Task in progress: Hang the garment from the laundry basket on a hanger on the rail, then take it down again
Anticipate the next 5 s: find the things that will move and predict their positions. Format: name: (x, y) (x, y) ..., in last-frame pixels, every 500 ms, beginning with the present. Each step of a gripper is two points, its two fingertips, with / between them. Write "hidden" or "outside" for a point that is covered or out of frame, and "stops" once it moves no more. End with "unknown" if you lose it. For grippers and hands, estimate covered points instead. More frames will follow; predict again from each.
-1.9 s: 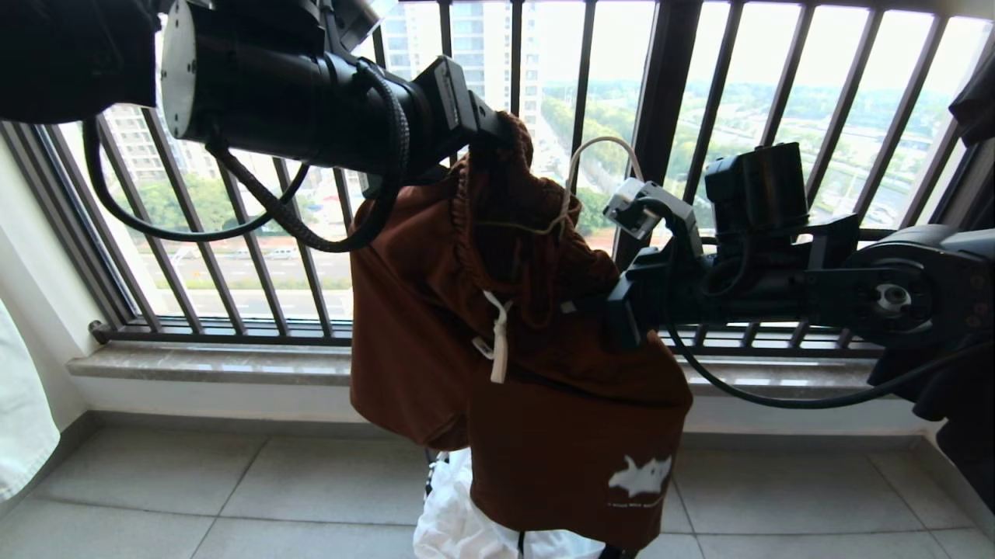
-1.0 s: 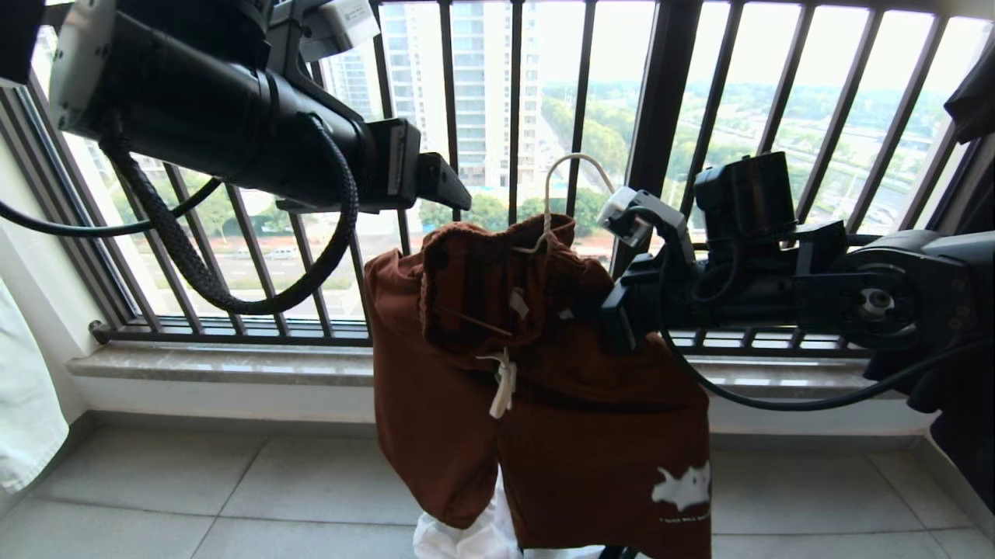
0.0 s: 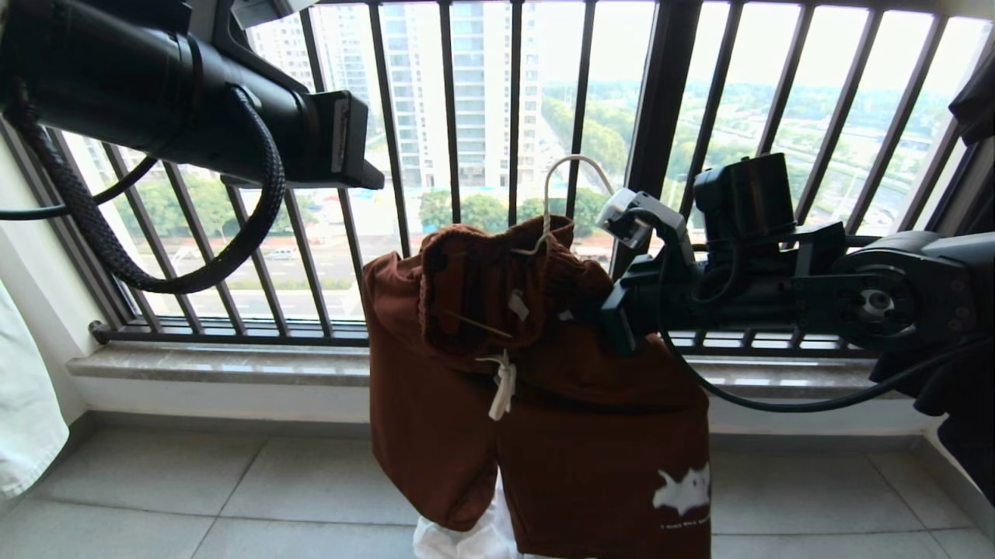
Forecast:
brown drawstring shorts: (533, 396) (533, 396) (533, 396) (531, 397) (530, 398) (529, 398) (529, 396) (530, 396) (530, 396) (526, 388) (520, 375)
robot's left gripper: (368, 168)/(371, 168) (376, 177)/(379, 177) (412, 168)/(415, 168) (436, 174)/(438, 174) (401, 188)/(403, 188) (347, 267)/(349, 268) (354, 303)/(371, 313) (359, 263)/(410, 285) (378, 258)/(441, 282) (399, 266)/(413, 271) (367, 188)/(372, 188)

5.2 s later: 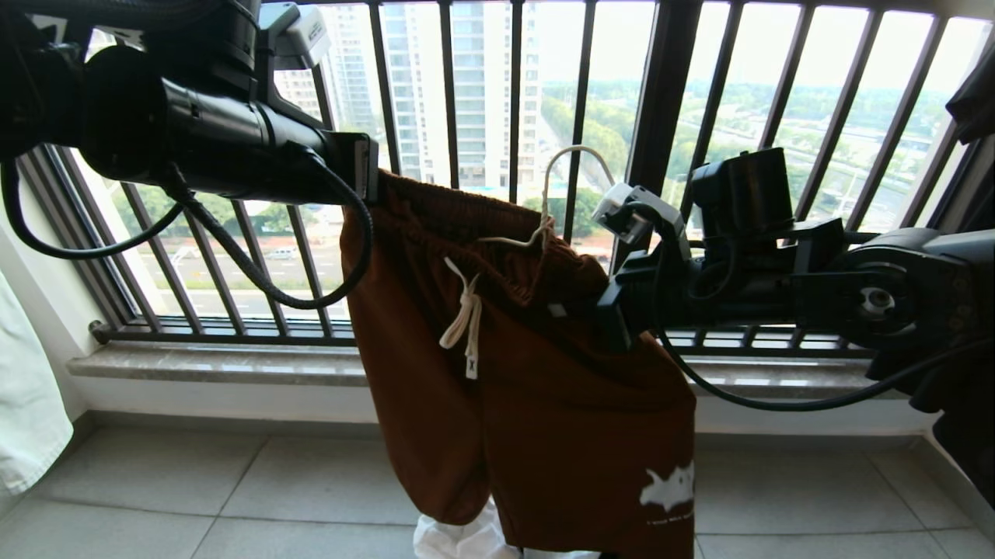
brown drawstring shorts: (518, 370) (517, 370) (518, 372) (497, 380) (519, 379) (528, 377) (530, 376) (539, 371) stops
robot's left gripper: (351, 173)/(355, 173) (328, 182)/(333, 182) (399, 221)/(404, 221) (474, 184)/(478, 182) (467, 208)/(471, 207) (484, 230)/(488, 229) (457, 249)/(502, 241) (410, 253)/(498, 239) (398, 222)/(464, 211) (467, 207)/(472, 207) (488, 166)/(548, 174)

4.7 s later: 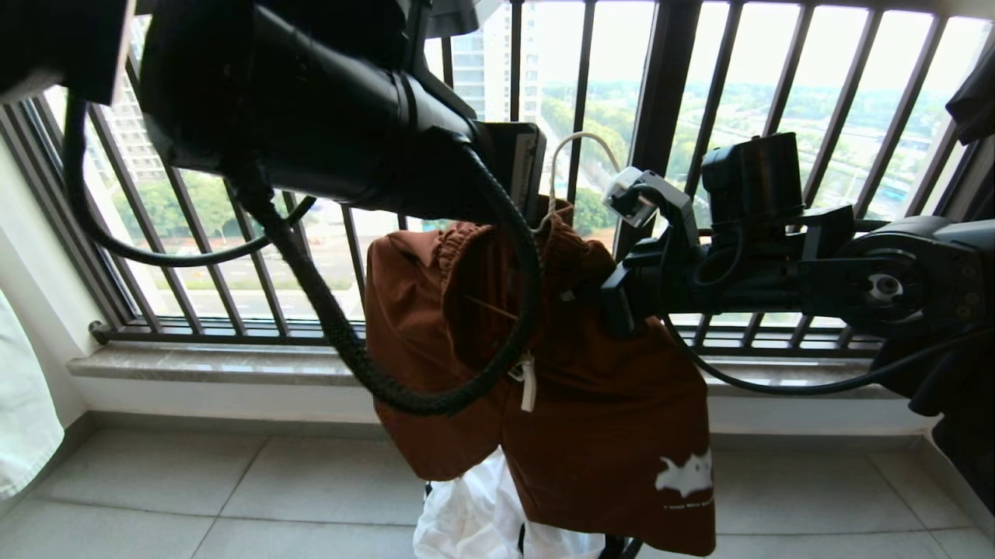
brown drawstring shorts: (538, 373) (538, 373) (538, 373) (535, 375) (535, 377) (536, 377) (535, 377) (527, 369) (502, 343) (494, 322) (488, 302)
white wire hanger: (532, 262) (532, 262) (532, 262) (528, 264) (526, 265) (524, 264) (524, 264) (505, 251) (480, 217) (466, 197) (454, 177)
robot's left gripper: (488, 184)/(513, 186) (470, 157)/(543, 171) (480, 170)/(567, 186) (491, 163)/(581, 177) (515, 170)/(558, 176) (532, 167)/(536, 168) (530, 166)/(534, 166) (515, 153)/(519, 153) (484, 120)/(489, 120) (455, 106)/(459, 105) (441, 72)/(445, 71)
robot's right gripper: (562, 290)/(565, 287) (562, 290)/(565, 287) (561, 290)/(564, 287) (558, 294)/(561, 291) (558, 295)/(561, 292) (558, 294)/(561, 291) (558, 295)/(561, 292) (545, 309)/(572, 281) (542, 312)/(581, 272) (548, 295)/(593, 254) (540, 280)/(566, 261)

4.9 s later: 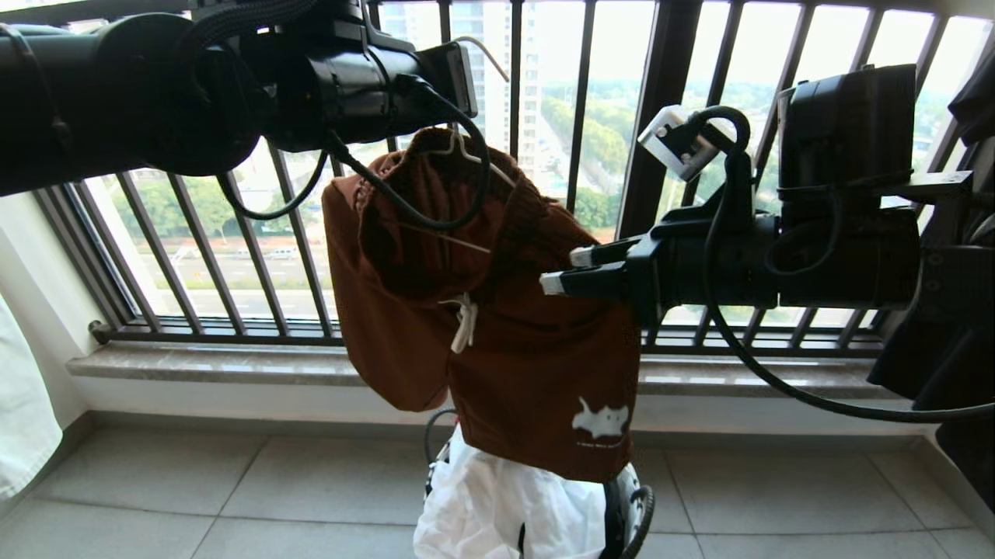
brown drawstring shorts: (487, 303) (496, 298) (506, 293) (514, 289) (499, 292) (472, 287) (447, 286) (458, 309) (448, 315) (457, 322) (462, 328)
white wire hanger: (454, 180) (451, 154) (449, 128) (445, 105) (426, 118) (402, 128) (386, 137) (396, 151) stops
robot's left gripper: (443, 81)/(447, 80) (423, 55)/(427, 53) (418, 14)/(422, 11) outside outside (347, 2)/outside (335, 16)/(340, 13) (337, 27)/(341, 24) (343, 37)/(347, 35) (337, 31)/(341, 28) (342, 18)/(346, 14)
robot's right gripper: (544, 280)/(573, 258) (473, 289)/(474, 288) (410, 310)/(412, 310) (400, 315)/(402, 315) (414, 315)/(415, 314) (485, 320)/(486, 320) (538, 282)/(540, 282) (537, 237)/(579, 227) (515, 244)/(599, 208) (488, 253)/(578, 182) (457, 261)/(536, 174)

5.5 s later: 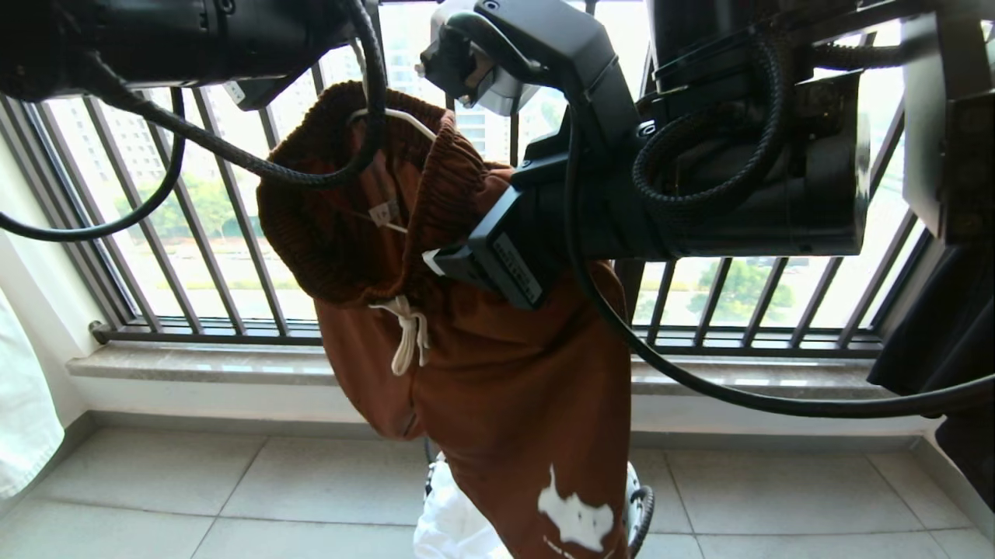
brown drawstring shorts: (456, 320) (447, 320) (452, 329) (459, 339) (474, 344) (500, 333) (505, 320) (505, 313) (484, 317) (471, 314) (492, 313)
white wire hanger: (389, 154) (380, 157) (382, 167) (385, 178) (397, 183) (422, 168) (426, 151) (427, 140) (421, 145) (421, 157) (424, 158)
robot's left gripper: (343, 8)/(347, 5) outside (332, 21)/(336, 17) (312, 58)/(369, 13) (255, 106)/(346, 51) (150, 148)/(262, 125) (214, 146)/(325, 160) (262, 172)/(317, 183) (258, 144)/(264, 145) (254, 72)/(260, 73) (275, 74)/(281, 75)
robot's right gripper: (438, 255)/(495, 192) (463, 230)/(469, 224) (475, 241)/(480, 235) (480, 241)/(485, 235) (495, 232)/(500, 227) (513, 222)/(518, 217) (520, 202)/(525, 197) (525, 190)/(530, 185) (525, 196)/(530, 191) (527, 215)/(532, 210) (528, 213)/(533, 208)

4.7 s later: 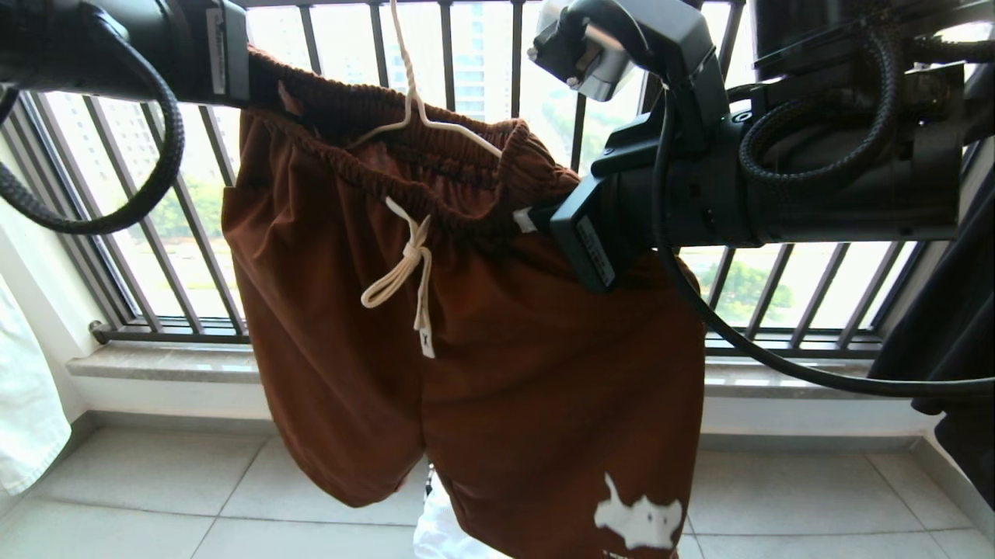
brown drawstring shorts: (468, 312) (503, 314) (510, 318) (503, 342) (514, 348) (528, 354) (521, 353) (512, 352) stops
white wire hanger: (421, 161) (424, 157) (424, 160) (419, 161) (431, 165) (445, 169) (453, 161) (461, 153) stops
robot's left gripper: (253, 68)/(259, 68) (288, 88)/(294, 88) (292, 105)/(311, 108) (227, 138)/(302, 157) (88, 66)/(213, 93) (97, 84)/(153, 96) (156, 152)/(158, 154) (180, 162)/(181, 164) (203, 138)/(202, 170) (243, 108)/(256, 168) (322, 152)/(329, 216)
robot's right gripper: (530, 215)/(535, 210) (529, 213)/(534, 207) (530, 214)/(534, 209) (526, 214)/(531, 209) (528, 217)/(533, 212) (543, 222)/(548, 217) (559, 216)/(563, 211) (583, 212)/(584, 208) stops

